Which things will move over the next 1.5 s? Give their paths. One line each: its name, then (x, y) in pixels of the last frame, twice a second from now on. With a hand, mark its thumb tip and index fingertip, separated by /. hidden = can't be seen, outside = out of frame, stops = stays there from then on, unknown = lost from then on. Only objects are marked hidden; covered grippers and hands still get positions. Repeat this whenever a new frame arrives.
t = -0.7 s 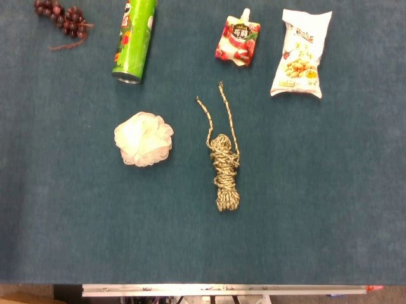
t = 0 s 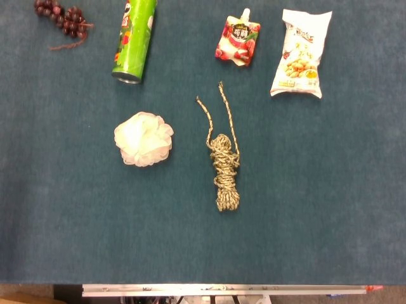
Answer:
robot hand: outside outside (72, 167)/(89, 122) (118, 184)/(151, 144)

